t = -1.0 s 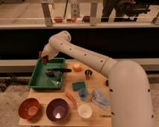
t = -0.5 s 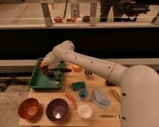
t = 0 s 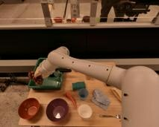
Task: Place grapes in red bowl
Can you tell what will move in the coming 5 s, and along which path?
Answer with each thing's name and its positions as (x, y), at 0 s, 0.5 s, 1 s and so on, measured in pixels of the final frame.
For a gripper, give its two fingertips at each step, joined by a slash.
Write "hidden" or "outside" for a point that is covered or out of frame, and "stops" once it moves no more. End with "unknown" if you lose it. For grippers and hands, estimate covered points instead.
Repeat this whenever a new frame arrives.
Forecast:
bunch of dark red grapes: (36, 78) (31, 89) (29, 97) (28, 102) (29, 102) (32, 108) stops
robot's right gripper: (38, 76)/(37, 76) (35, 86)/(33, 86) (33, 92)/(32, 92) (34, 95)/(27, 100) (39, 90)/(22, 100) (39, 89)/(21, 97) (39, 88)/(20, 93) stops

